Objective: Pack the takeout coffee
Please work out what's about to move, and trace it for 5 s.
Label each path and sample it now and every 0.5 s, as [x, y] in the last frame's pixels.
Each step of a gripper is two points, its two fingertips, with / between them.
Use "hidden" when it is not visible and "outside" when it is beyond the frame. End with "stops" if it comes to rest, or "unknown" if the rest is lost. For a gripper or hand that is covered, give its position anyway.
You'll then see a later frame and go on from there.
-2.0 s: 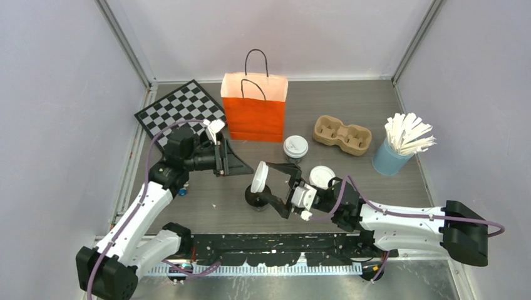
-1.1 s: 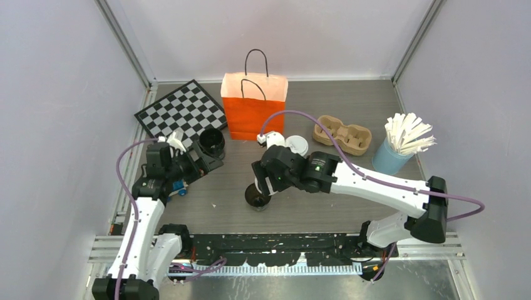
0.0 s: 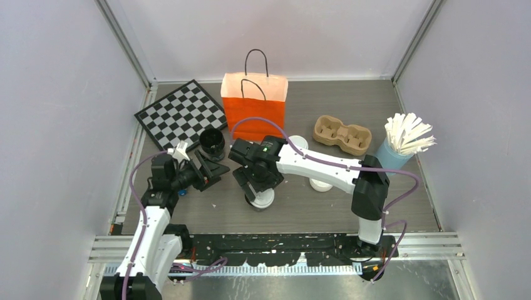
robot's left gripper: [220, 177]/[228, 168] [222, 179]/[229, 170] [226, 181]/[231, 173] [231, 181]/[235, 173] [232, 182]/[237, 174] [236, 185]/[242, 177] [238, 187]/[244, 179] [239, 186]/[244, 180] [236, 186]/[241, 181] stops

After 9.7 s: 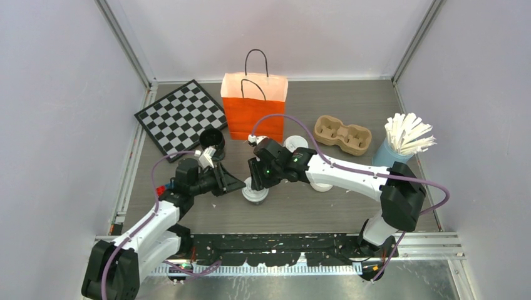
black coffee cup: [256, 193] [255, 193] [255, 192] [255, 192] [255, 192] [255, 192] [255, 192] [255, 193] [256, 193] [267, 187] [292, 173]
white plastic lid: [255, 190] [254, 189] [254, 189] [254, 189] [254, 188] [254, 188] [254, 189] [254, 189] [255, 190] [266, 184] [292, 169]
robot's left gripper: [241, 186]/[244, 185] [238, 184]/[244, 181] [238, 187]/[245, 184] [241, 187]/[244, 185] [239, 186]/[245, 183] [214, 164]/[233, 164] [181, 169]/[206, 172] stops
robot's right gripper: [253, 188]/[261, 185] [249, 187]/[261, 182] [261, 177]/[272, 174] [263, 185]/[270, 184] [263, 185]/[273, 183] [248, 181]/[268, 172] [245, 186]/[266, 173] [243, 190]/[263, 177] [243, 191]/[262, 178] [246, 191]/[263, 179] [281, 166]/[301, 160]

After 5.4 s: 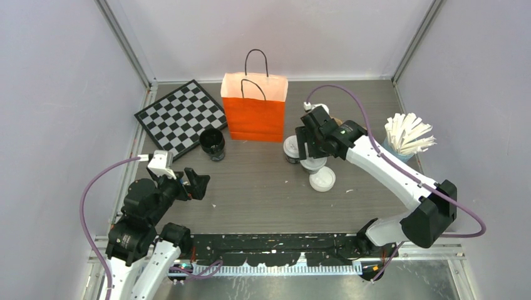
black coffee cup: [312, 162] [323, 152] [324, 151] [326, 154] [331, 158] [333, 159] [332, 159] [334, 158] [337, 157] [331, 154] [324, 151]
white plastic lid: [313, 159] [324, 148] [324, 148] [328, 154] [338, 161] [343, 163] [343, 163] [344, 162] [346, 160] [340, 156] [332, 154]
robot's right gripper: [304, 155]/[324, 151] [316, 142]/[337, 141] [316, 141]/[336, 141] [314, 142]/[338, 143] [317, 143]/[339, 144] [337, 151]/[354, 159] [340, 152]/[354, 163] [338, 154]/[346, 159] [341, 154]/[350, 157] [330, 155]/[338, 154] [321, 152]/[330, 147]

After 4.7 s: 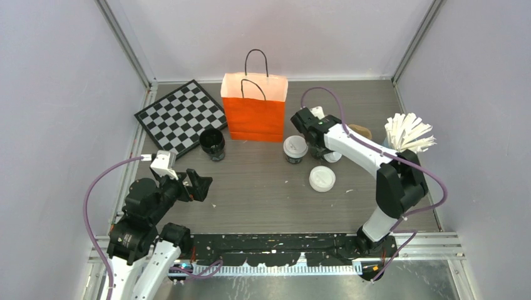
black coffee cup: [325, 151] [322, 152] [321, 152] [320, 152] [320, 152] [321, 153] [325, 153] [341, 160] [356, 169] [356, 171] [358, 174]
white plastic lid: [334, 152] [330, 155] [329, 156] [329, 157] [329, 157] [330, 157] [336, 155] [348, 159] [359, 164] [358, 166] [359, 168]
robot's right gripper: [323, 153]/[332, 150] [322, 151]/[332, 146] [324, 148]/[344, 156] [326, 142]/[337, 151] [326, 143]/[337, 152] [329, 148]/[334, 152] [333, 145]/[339, 148] [333, 153]/[339, 152] [351, 158]/[357, 156] [348, 162]/[354, 160] [343, 163]/[354, 160]

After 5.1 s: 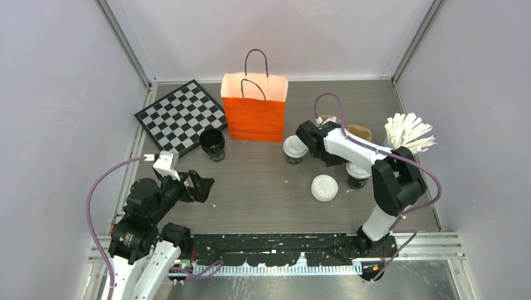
orange paper bag: [255, 106] [255, 106] [255, 106] [255, 106] [255, 106] [255, 106] [256, 106] [258, 106] [254, 97] [245, 102] [256, 154]
robot's left gripper: [189, 173]/[213, 178] [189, 173]/[213, 178] [188, 173]/[212, 177] [190, 169]/[213, 170] [180, 123]/[207, 120] [188, 97]/[213, 91] [210, 91]/[226, 89] [229, 85]/[230, 85] [232, 71]/[232, 71] [220, 71]/[220, 71] [239, 125]/[239, 125]
robot's right gripper: [342, 163]/[354, 160] [342, 159]/[355, 158] [337, 150]/[358, 151] [332, 143]/[358, 148] [323, 136]/[347, 139] [320, 149]/[342, 154] [340, 158]/[365, 163] [339, 159]/[365, 165] [343, 154]/[370, 161] [346, 142]/[373, 151] [345, 137]/[372, 145]

